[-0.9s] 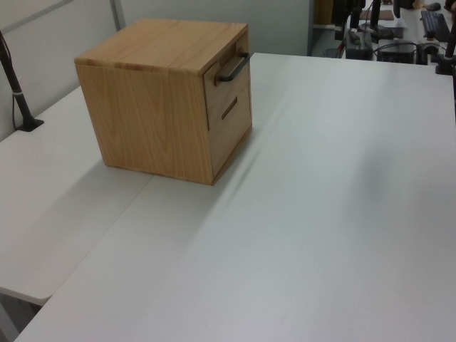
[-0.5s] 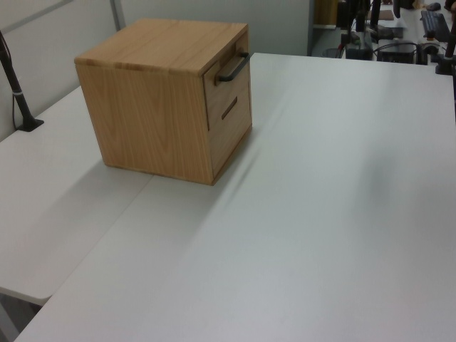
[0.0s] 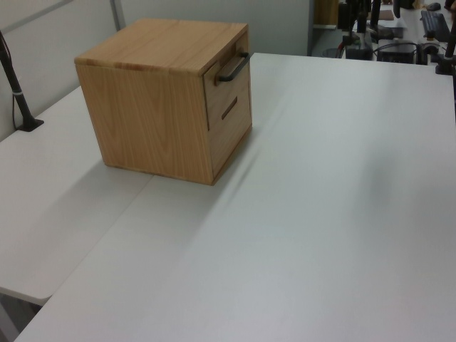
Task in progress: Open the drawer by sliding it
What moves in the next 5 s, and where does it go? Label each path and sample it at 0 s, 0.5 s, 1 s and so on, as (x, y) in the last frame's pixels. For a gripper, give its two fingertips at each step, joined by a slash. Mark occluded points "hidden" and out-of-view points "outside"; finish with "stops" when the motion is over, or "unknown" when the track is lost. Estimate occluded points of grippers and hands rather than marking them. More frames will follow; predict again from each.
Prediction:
wooden drawer with black handle: (190, 77) (190, 77) (190, 77) (190, 77) (190, 77) (190, 77) (190, 77) (190, 77) (191, 77) (209, 79) (246, 82)
gripper: (362, 33)/(348, 45) (361, 33)/(348, 45) (360, 34)/(349, 46) (359, 35)/(348, 47) (334, 54)/(310, 64) (286, 73)/(255, 64) (257, 78)/(233, 63) (241, 72)/(236, 68) (241, 71)/(237, 68) (261, 71)/(257, 68) (308, 74)/(303, 72)

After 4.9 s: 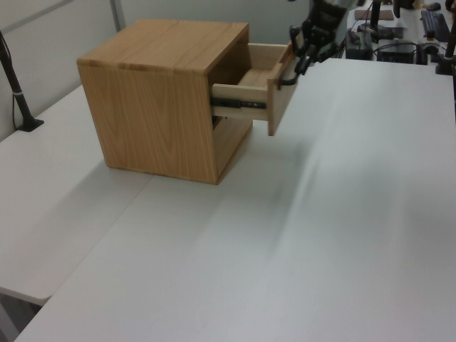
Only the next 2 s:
wooden drawer with black handle: (243, 82) (261, 84) (275, 85) stops
gripper: (302, 74)/(297, 72) (324, 77)/(319, 75) (345, 78)/(332, 76) (374, 69)/(357, 78) (358, 47)/(351, 62)

